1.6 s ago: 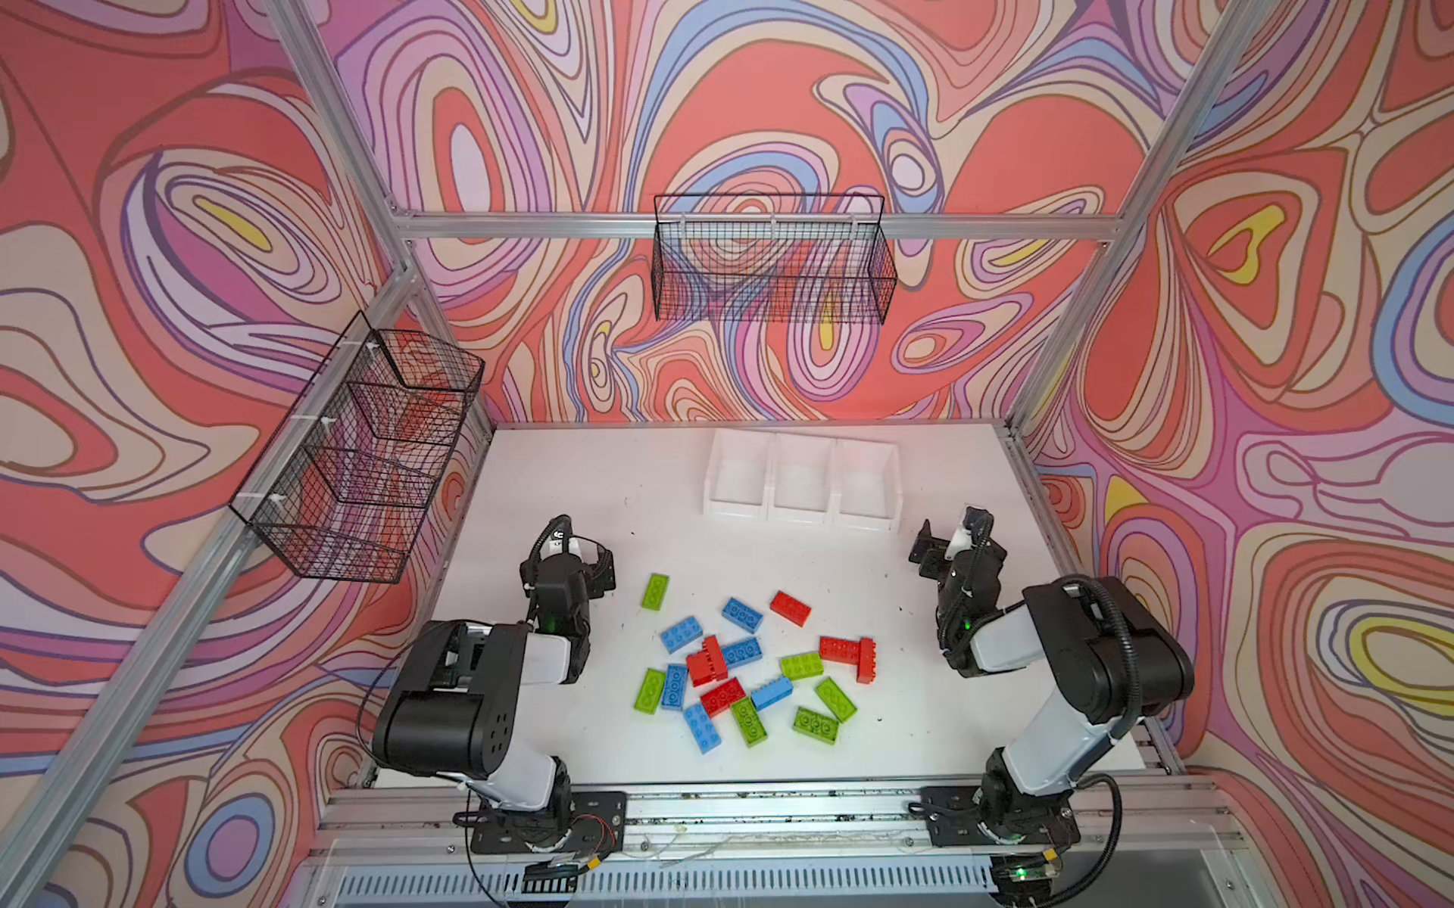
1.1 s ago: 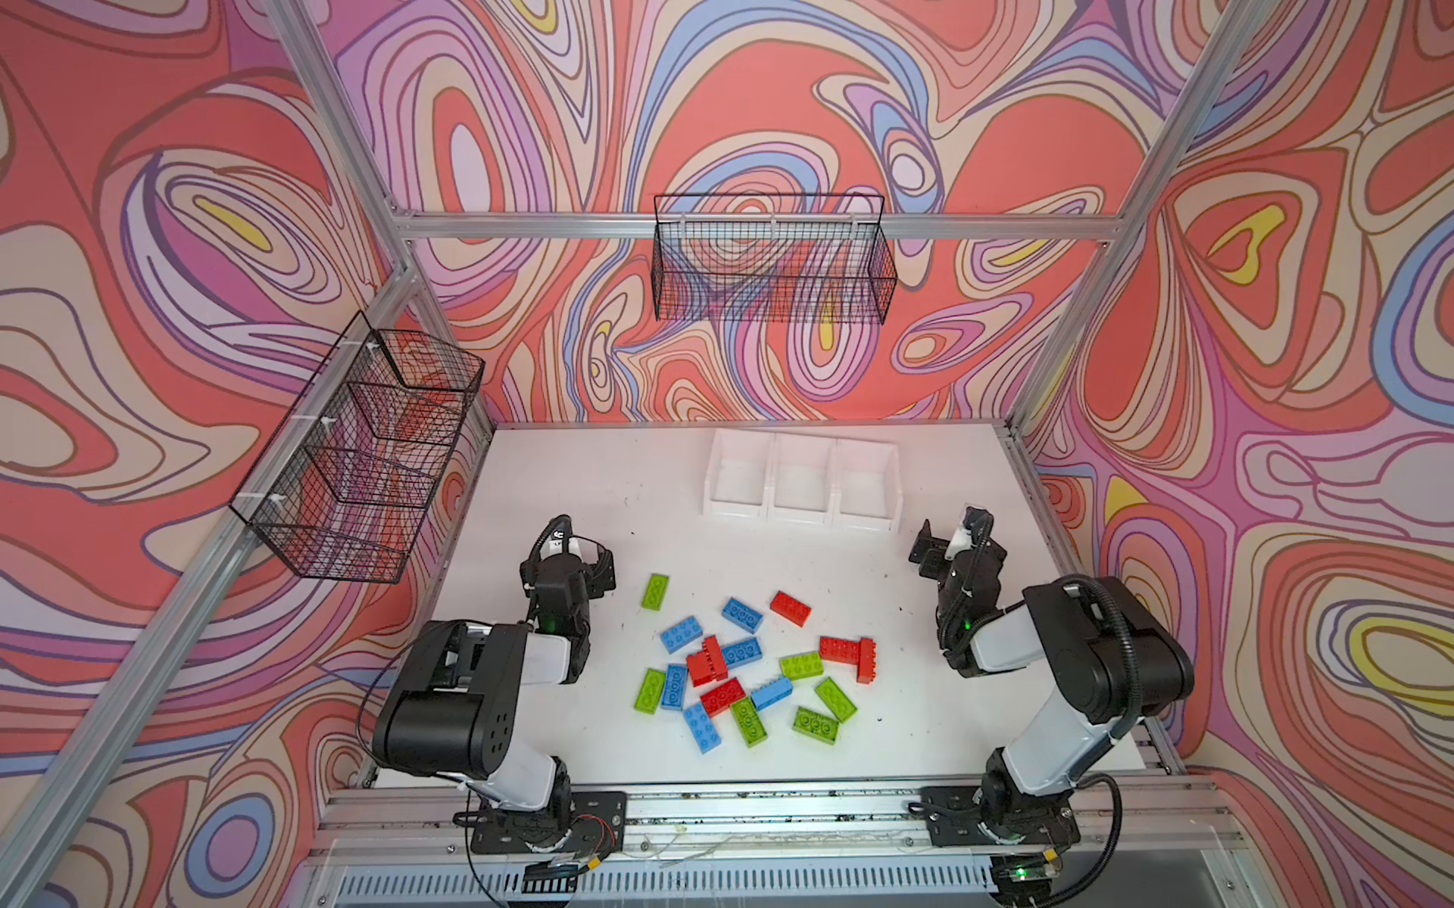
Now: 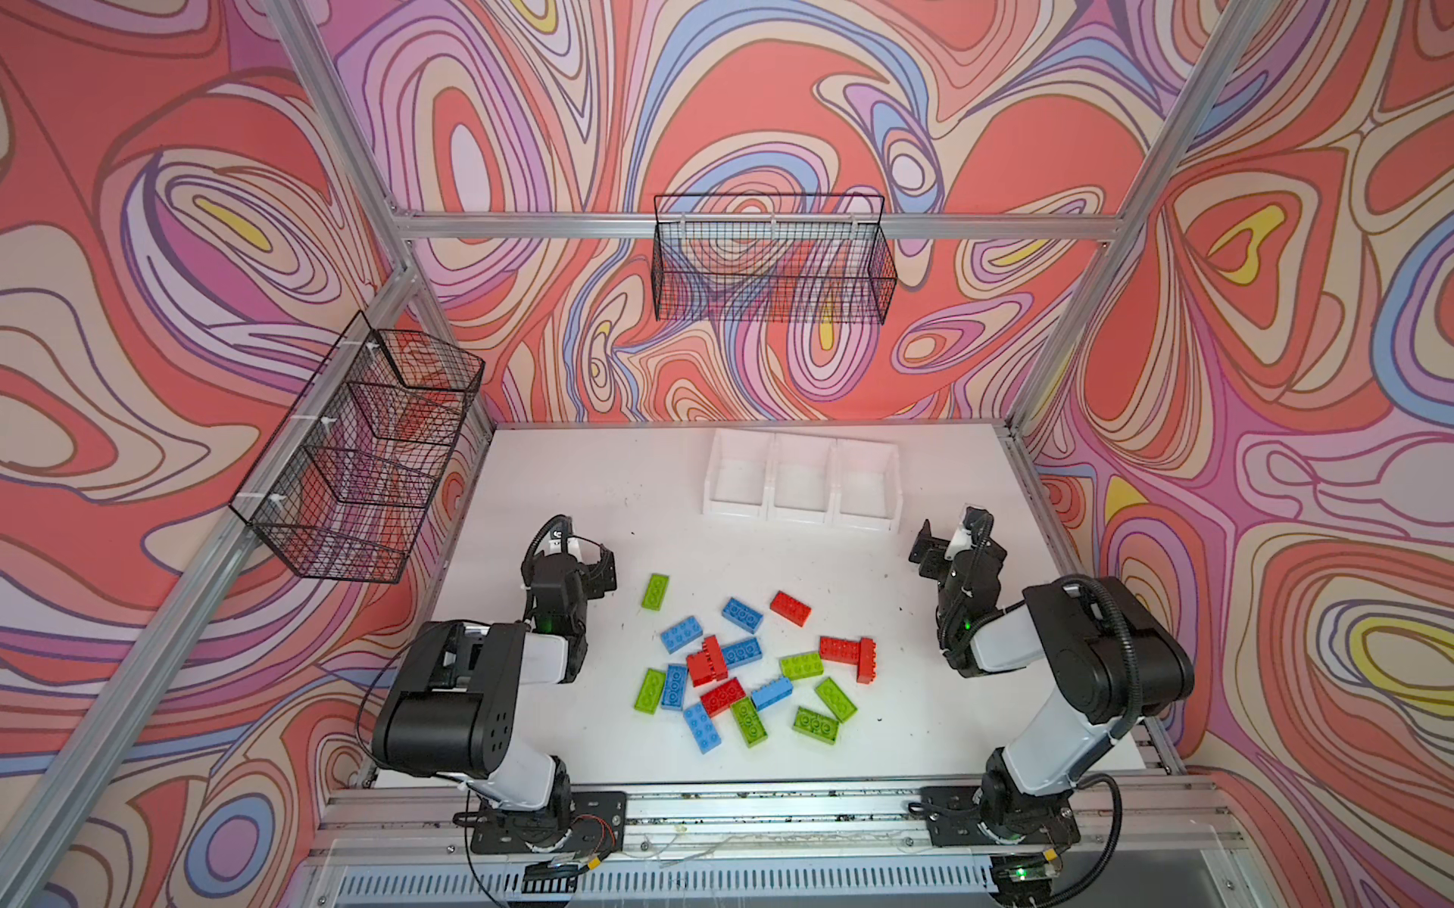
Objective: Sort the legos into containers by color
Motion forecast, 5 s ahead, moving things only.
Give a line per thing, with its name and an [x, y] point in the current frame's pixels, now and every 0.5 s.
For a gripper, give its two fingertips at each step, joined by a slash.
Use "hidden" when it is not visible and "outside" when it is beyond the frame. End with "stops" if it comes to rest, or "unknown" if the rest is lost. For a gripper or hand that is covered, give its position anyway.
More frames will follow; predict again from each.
red lego brick: [788, 606] [788, 606] [788, 606] [788, 606] [788, 606] hidden hidden hidden hidden [852, 488] [852, 488]
left gripper: [538, 567]/[609, 567] [557, 565]/[616, 564] [575, 562]/[623, 561] [589, 564]/[629, 561] [596, 573]/[633, 568] [609, 579]/[644, 577] [624, 586]/[657, 586] [638, 592]/[670, 595] [641, 592]/[668, 595] [643, 588]/[666, 591] [655, 555]/[678, 557]
right gripper: [920, 540]/[993, 552] [874, 559]/[926, 577] [827, 579]/[858, 602] [796, 593]/[813, 620] [786, 600]/[802, 625] [803, 567]/[818, 589] [828, 524]/[841, 542] [852, 481]/[863, 495] [862, 474]/[875, 491] [868, 482]/[881, 503] [845, 551]/[859, 572]

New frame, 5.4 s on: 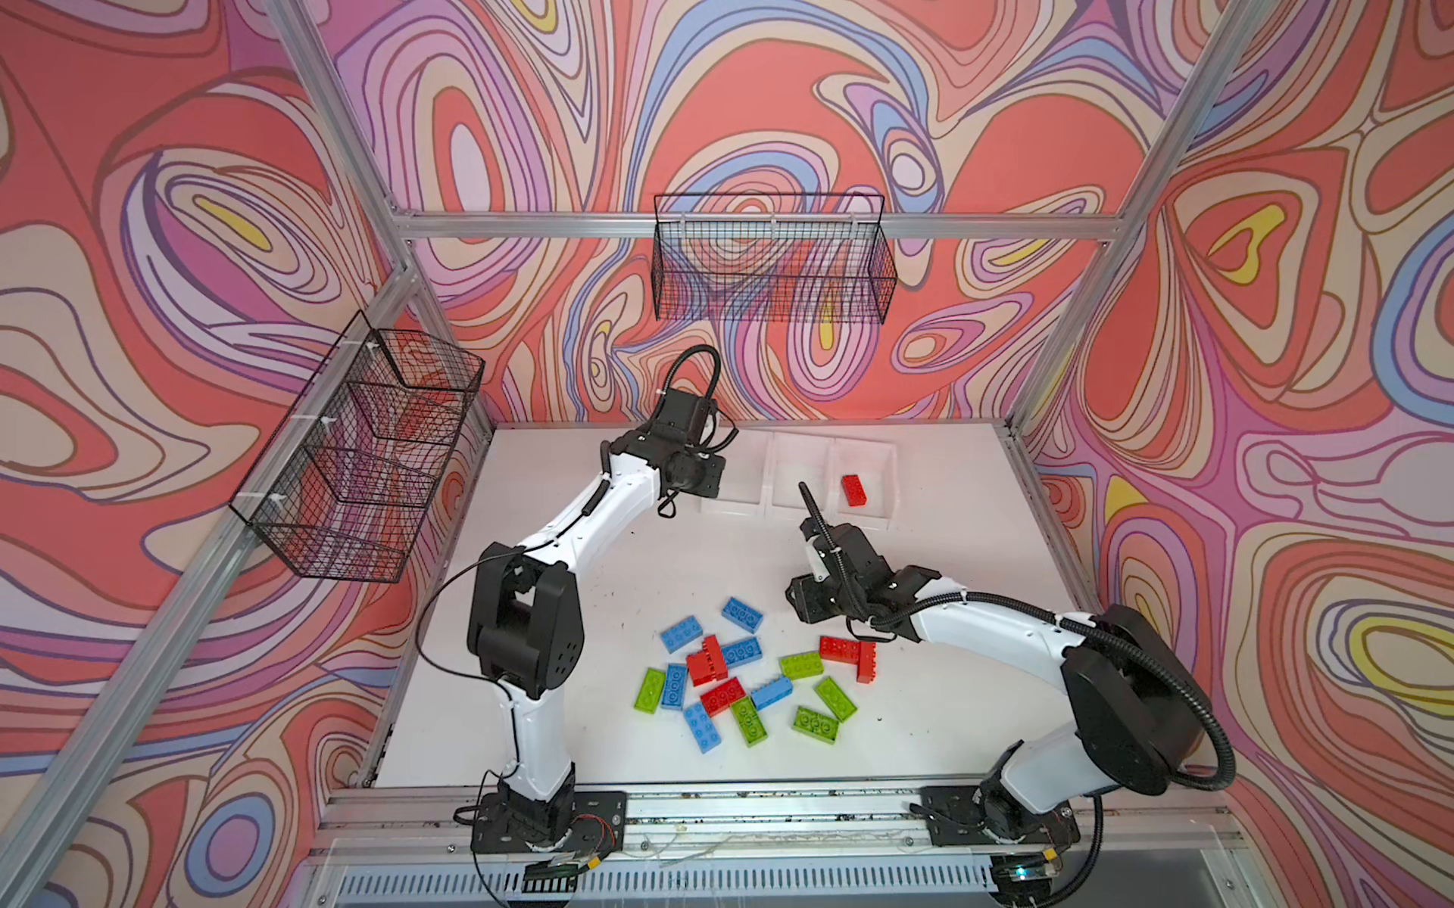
blue lego brick: [741, 613] [741, 613] [741, 613] [741, 613] [741, 613] [741, 613] hidden hidden [786, 474] stops
left gripper: [695, 486]/[718, 488] [727, 472]/[750, 474] [725, 476]/[757, 478] [676, 448]/[708, 450] [631, 513]/[664, 515] [618, 562]/[652, 565] [624, 583]/[658, 587] [630, 635]/[664, 637] [636, 662]/[668, 661] [636, 684]/[667, 682] [634, 692]/[664, 692]
right gripper: [791, 595]/[807, 620] [788, 613]/[804, 638] [775, 609]/[793, 636] [749, 608]/[767, 637] [732, 616]/[754, 638] [747, 582]/[765, 594] [785, 493]/[802, 503] [787, 472]/[804, 479] [777, 468]/[802, 476] [794, 460]/[817, 471] [804, 469]/[826, 481]

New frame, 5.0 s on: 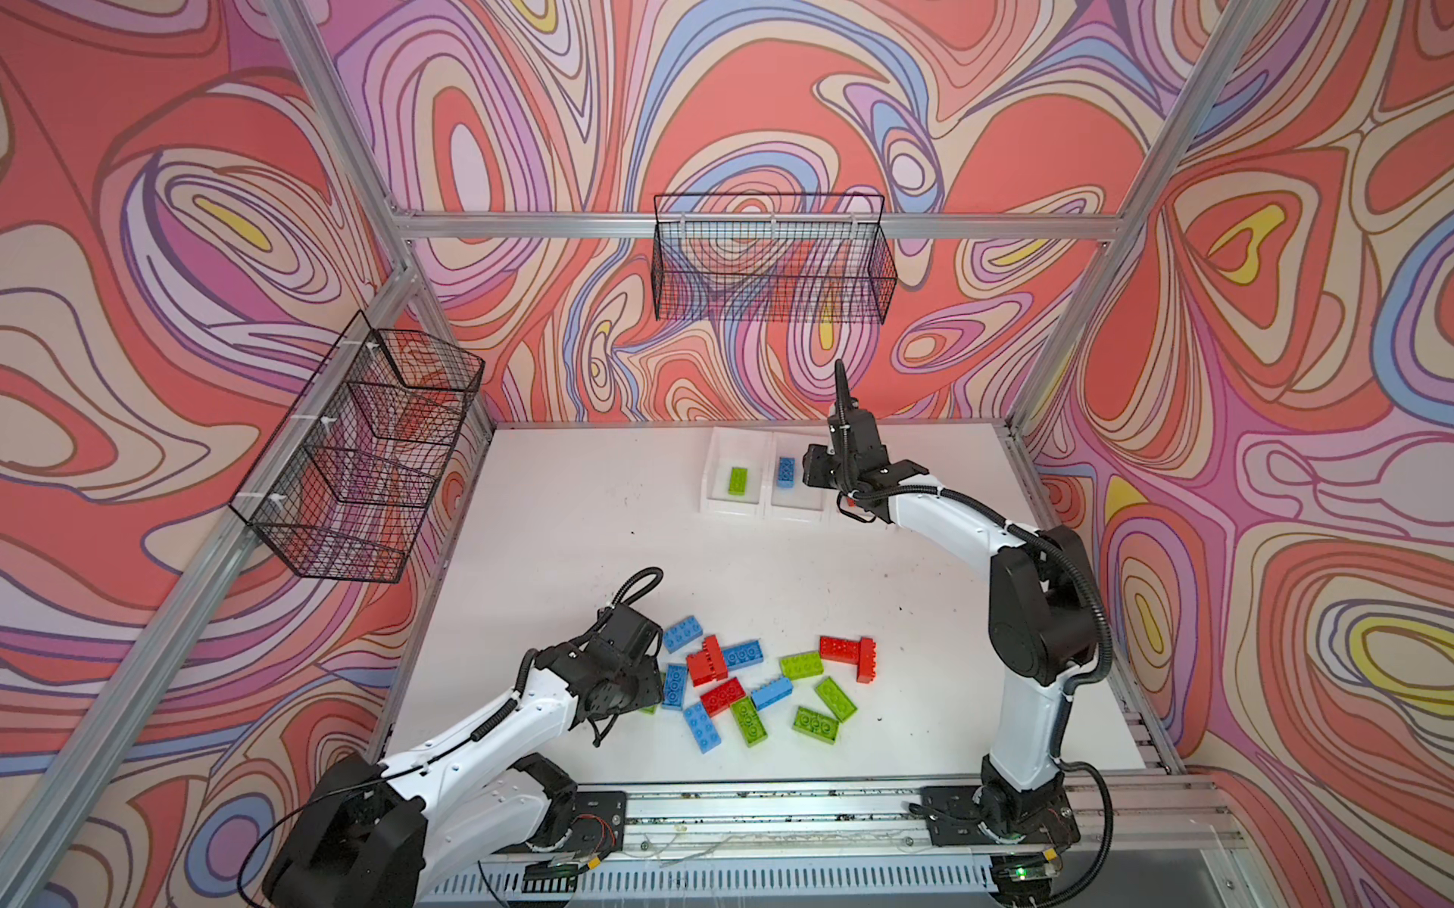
green lego brick: [650, 690] [650, 690] [650, 676] [662, 563] [706, 491] [732, 476] [743, 493] stops
red lego brick: [866, 658] [866, 658] [866, 658] [866, 658] [866, 658] [866, 658] [866, 659] [873, 640] [884, 597] [879, 507] [870, 488]
left gripper: [634, 692]/[663, 692] [638, 689]/[663, 689] [639, 672]/[664, 672] [651, 563]/[676, 563] [695, 490]/[720, 491] [719, 470]/[744, 471] [723, 477]/[751, 477] [701, 479]/[732, 480] [675, 508]/[704, 511] [650, 560]/[681, 565] [645, 592]/[674, 600]
right gripper: [804, 470]/[827, 481] [807, 479]/[830, 491] [815, 489]/[838, 500] [843, 542]/[868, 549] [870, 592]/[896, 603] [869, 627]/[895, 637] [857, 652]/[881, 659] [864, 639]/[884, 643] [875, 597]/[895, 602] [869, 505]/[889, 508] [858, 478]/[878, 481]

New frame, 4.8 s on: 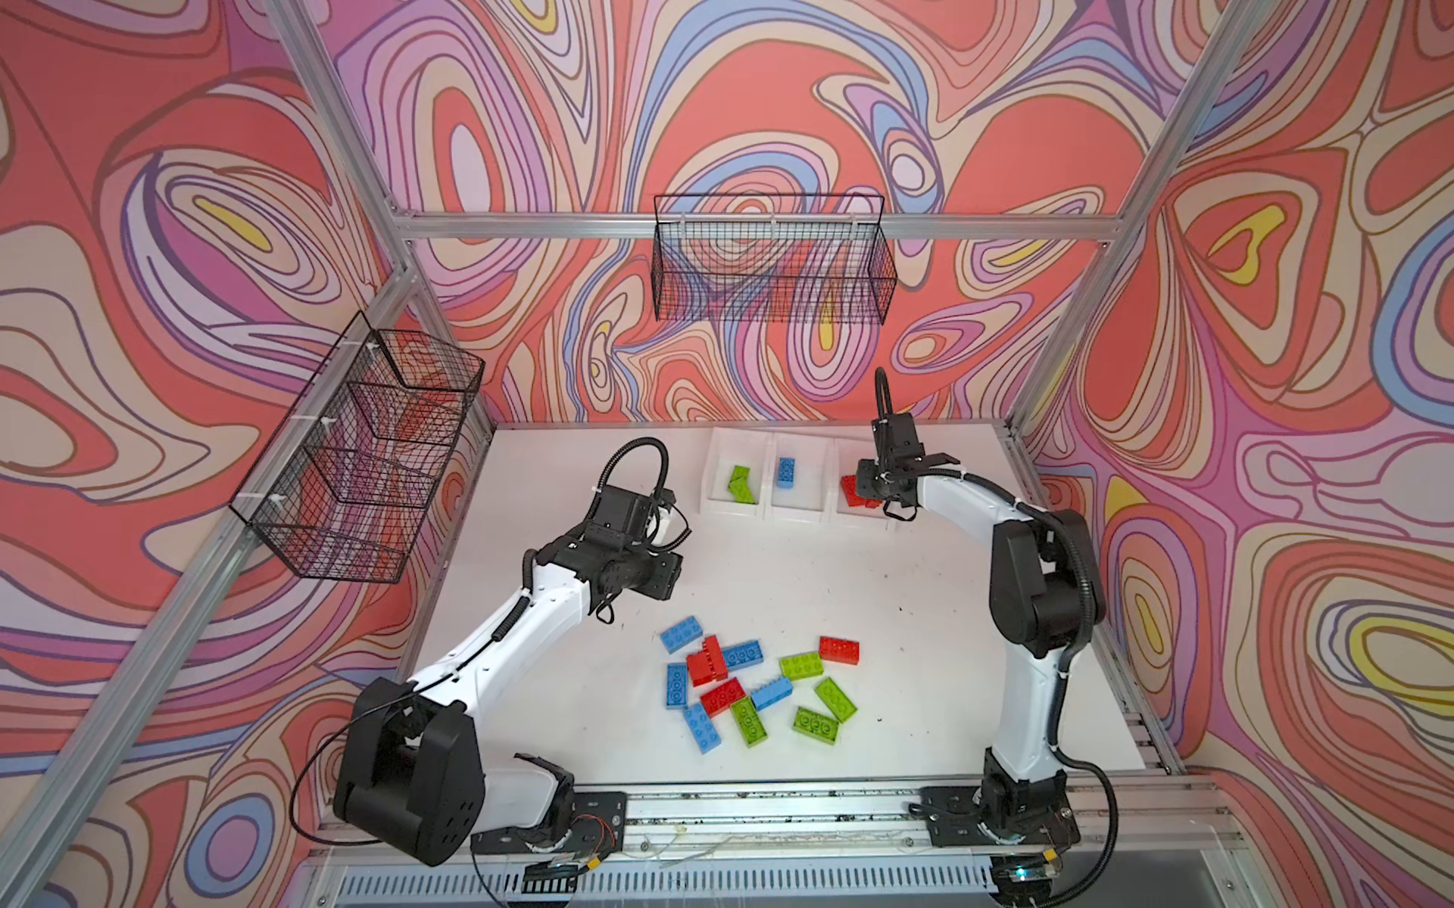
blue lego brick: [682, 633] [682, 633] [682, 633] hidden hidden hidden hidden [802, 488] stops
left gripper: [645, 583]/[675, 590] [646, 605]/[674, 613] [662, 629]/[688, 615] [669, 635]/[691, 620] [678, 634]/[696, 618] [712, 563]/[730, 547] [793, 499]/[811, 481] [801, 497]/[822, 479] [786, 496]/[809, 475] [729, 509]/[751, 489] [719, 520]/[742, 498]
right gripper: [859, 486]/[879, 488] [857, 468]/[877, 472] [858, 473]/[885, 478] [872, 490]/[898, 495] [883, 510]/[908, 515] [883, 552]/[908, 562] [868, 595]/[893, 608] [864, 621]/[886, 635] [835, 634]/[849, 659] [824, 638]/[840, 665] [818, 640]/[832, 662]

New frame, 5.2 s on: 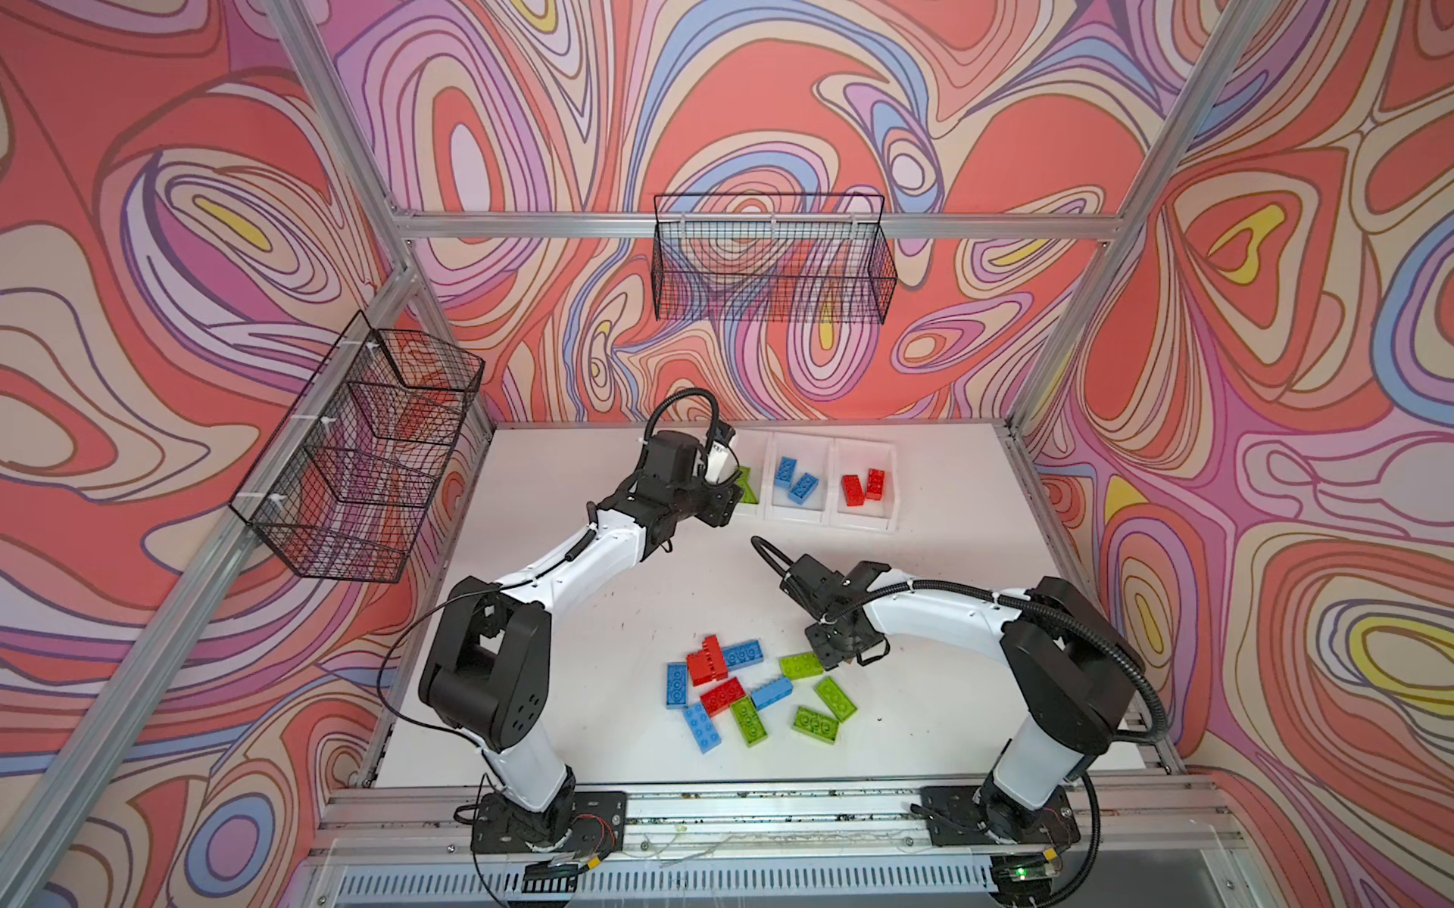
blue lego brick: [675, 683] [675, 683] [675, 683] [675, 683] [675, 683] [675, 683] [675, 683] hidden hidden hidden [792, 458]
left gripper: [716, 524]/[738, 502] [704, 548]/[729, 526] [678, 585]/[703, 569] [647, 624]/[672, 616] [643, 656]/[670, 649] [655, 683]/[683, 676] [663, 690]/[689, 684] [670, 682]/[692, 678] [681, 593]/[701, 591] [735, 508]/[754, 502] [781, 471]/[801, 464]
right gripper: [816, 640]/[829, 661] [817, 617]/[830, 637] [847, 529]/[859, 547] [849, 477]/[866, 492] [849, 472]/[870, 484] [867, 470]/[884, 485] [878, 486]/[894, 502] [880, 505]/[898, 520] [852, 553]/[867, 574] [836, 606]/[851, 629] [833, 640]/[849, 664]

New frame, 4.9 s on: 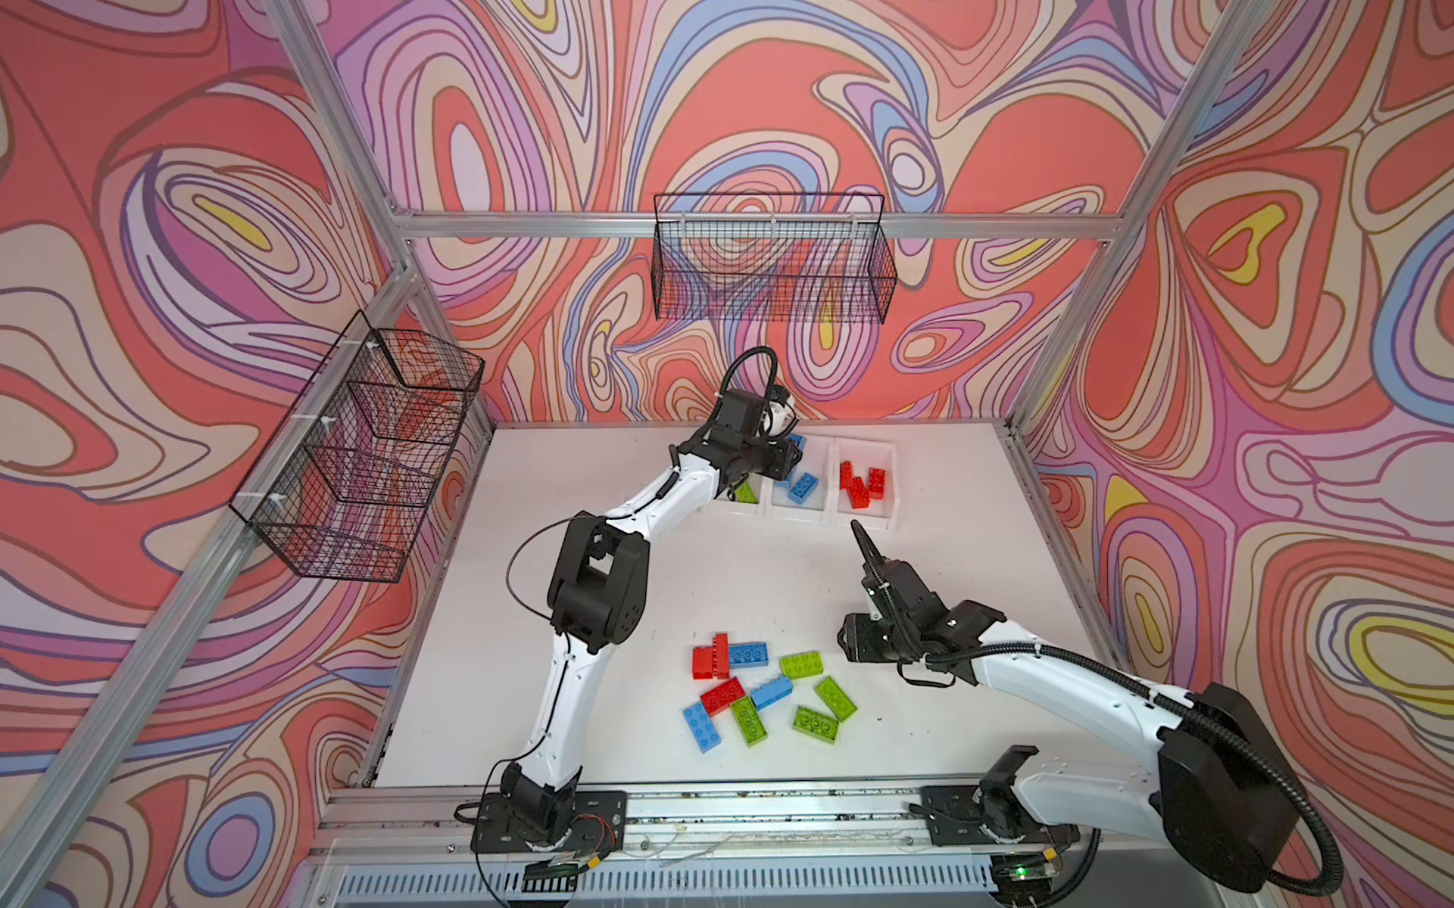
blue lego brick: [793, 449] [788, 481] [788, 483] [788, 484] [788, 484] [788, 484] hidden [788, 484] stops
green lego brick: [800, 665] [800, 665] [800, 665] hidden hidden hidden hidden [734, 486] [720, 488] stops
left gripper: [779, 468]/[797, 461] [786, 481]/[811, 472] [707, 478]/[732, 465] [674, 485]/[701, 470] [667, 498]/[694, 482] [666, 502]/[693, 486] [650, 549]/[677, 538] [632, 599]/[659, 590] [645, 627]/[672, 615] [665, 635]/[694, 617] [679, 656]/[708, 639]
right gripper: [841, 636]/[857, 658] [813, 654]/[827, 681] [797, 666]/[814, 694] [783, 665]/[799, 689] [786, 645]/[800, 666] [793, 599]/[807, 620] [750, 477]/[761, 495] [727, 463]/[745, 474] [766, 461]/[782, 479] [824, 490]/[840, 510] [850, 503]/[866, 523]

